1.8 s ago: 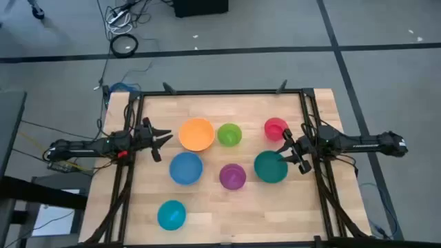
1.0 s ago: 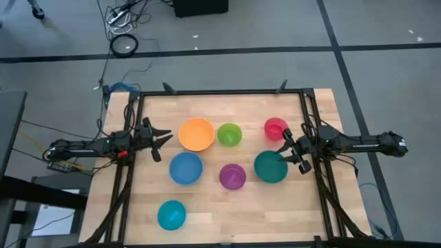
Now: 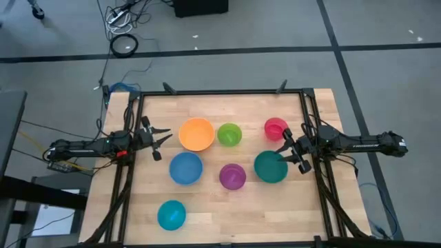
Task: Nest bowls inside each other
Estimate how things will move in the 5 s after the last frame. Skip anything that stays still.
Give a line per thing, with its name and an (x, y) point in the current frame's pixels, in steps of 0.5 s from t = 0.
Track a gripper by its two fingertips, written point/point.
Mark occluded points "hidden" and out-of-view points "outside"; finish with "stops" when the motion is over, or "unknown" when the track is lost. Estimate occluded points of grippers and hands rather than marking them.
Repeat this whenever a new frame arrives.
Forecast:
robot's left gripper: (171, 130)/(172, 135) (171, 130)/(171, 133) (167, 124)/(167, 127) (165, 120)/(165, 123) (167, 118)/(168, 122) (180, 119)/(181, 124) (179, 118)/(181, 122) (176, 113)/(179, 118) (165, 117)/(167, 121) (163, 121)/(166, 125) (163, 122)/(165, 126)
robot's right gripper: (277, 159)/(274, 154) (286, 153)/(282, 147) (295, 146)/(291, 140) (293, 138)/(289, 132) (263, 118)/(264, 113) (217, 125)/(220, 121) (208, 122)/(211, 118) (210, 120)/(214, 117) (218, 131)/(221, 127) (220, 134)/(223, 130) (239, 142)/(242, 138)

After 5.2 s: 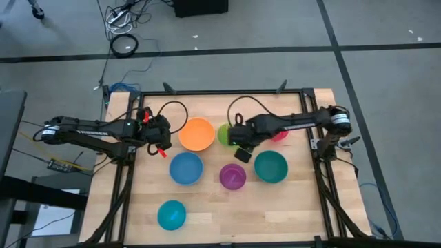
dark green bowl: (271, 167) (271, 167) (271, 167) (271, 167) (269, 165) (268, 164) (253, 153) (222, 135) (201, 131) (198, 138) (198, 137)
robot's left gripper: (163, 123)/(165, 126) (168, 132)/(170, 136) (163, 148)/(165, 152) (164, 152)/(166, 156) (164, 152)/(166, 156) (164, 150)/(166, 154) (174, 144)/(175, 148) (183, 129)/(185, 133) (173, 118)/(175, 122) (172, 119)/(174, 123) (173, 115)/(174, 119)
robot's right gripper: (247, 146)/(249, 141) (259, 177)/(262, 172) (262, 179)/(265, 174) (261, 178)/(264, 172) (259, 180)/(262, 175) (258, 179)/(261, 174) (258, 178)/(258, 178) (210, 143)/(210, 143) (194, 146)/(194, 145) (195, 154)/(195, 146) (186, 163)/(186, 155)

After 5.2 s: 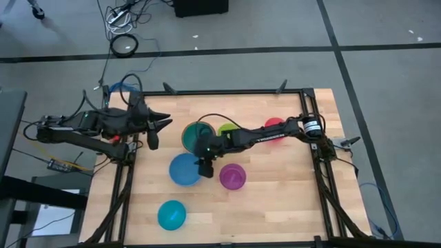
blue bowl: (186, 169) (186, 169) (186, 170) (185, 170) (190, 177) (192, 165) (194, 152) (196, 145) (199, 138) stops
robot's right gripper: (195, 164)/(196, 157) (203, 169)/(206, 162) (201, 166)/(205, 160) (198, 169)/(202, 163) (199, 172)/(200, 169) (196, 152)/(196, 152) (203, 121)/(203, 121) (205, 127)/(208, 122) (196, 116)/(199, 111) (198, 125)/(201, 121) (223, 133)/(226, 128)

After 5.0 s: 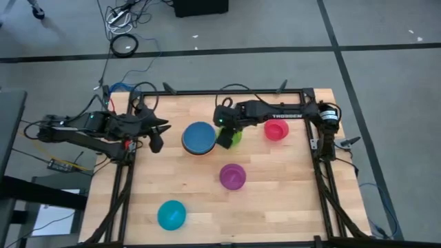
lime green bowl: (229, 135) (229, 135) (229, 135) (225, 132) (208, 125) (204, 131) (200, 137) stops
purple bowl: (233, 176) (233, 176) (233, 176) (233, 176) (233, 176) (233, 176) (233, 176) (233, 176) (233, 176) (233, 177) (220, 168)
robot's right gripper: (223, 133)/(226, 128) (227, 148)/(229, 142) (227, 147)/(229, 142) (232, 142)/(232, 142) (205, 137)/(205, 137) (199, 142)/(199, 141) (199, 145)/(200, 140) (235, 165)/(236, 161) (238, 168)/(240, 162) (237, 171)/(239, 166) (229, 167)/(229, 167)

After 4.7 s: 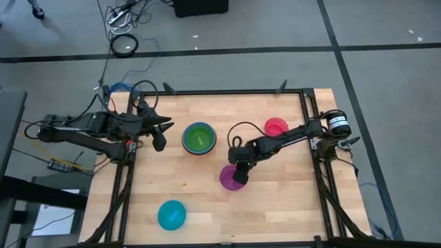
purple bowl: (234, 177) (212, 163) (202, 130) (200, 137) (200, 138) (200, 139) (200, 139) (200, 139) (200, 139) (200, 139) hidden
turquoise bowl: (172, 215) (172, 215) (172, 215) (172, 215) (172, 215) (172, 215) (172, 215) (169, 214) (167, 212) (164, 211) (179, 180)
robot's left gripper: (171, 119)/(174, 123) (171, 119)/(174, 123) (171, 119)/(174, 123) (171, 119)/(174, 123) (171, 119)/(174, 123) (160, 155)/(161, 159) (159, 192)/(159, 197) (164, 200)/(163, 204) (165, 202)/(165, 207) (166, 204)/(166, 204) (187, 146)/(187, 146)
robot's right gripper: (237, 170)/(238, 169) (213, 152)/(213, 152) (205, 120)/(205, 120) (203, 129)/(203, 129) (206, 127)/(208, 122) (233, 128)/(236, 122) (254, 144)/(257, 138) (259, 150)/(263, 144) (259, 150)/(263, 144) (258, 149)/(262, 143) (257, 143)/(261, 137)

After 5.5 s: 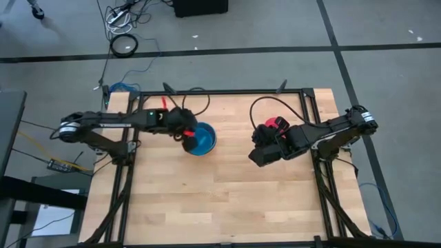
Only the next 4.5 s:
pink bowl: (276, 129) (276, 129) (276, 129) (277, 129) (272, 127) (238, 124) (201, 132) (198, 136) stops
robot's left gripper: (195, 130)/(195, 130) (192, 127)/(195, 130) (197, 116)/(200, 120) (177, 112)/(179, 117) (169, 112)/(171, 116) (169, 108)/(172, 112) (168, 109)/(171, 114) (168, 109)/(171, 114) (161, 117)/(164, 121) (156, 103)/(157, 109)
robot's right gripper: (257, 139)/(261, 133) (257, 138)/(261, 132) (267, 127)/(272, 122) (263, 130)/(268, 126) (266, 137)/(269, 134) (210, 135)/(210, 135) (196, 145)/(196, 145) (197, 149)/(198, 144) (212, 138)/(213, 131) (244, 141)/(243, 132)

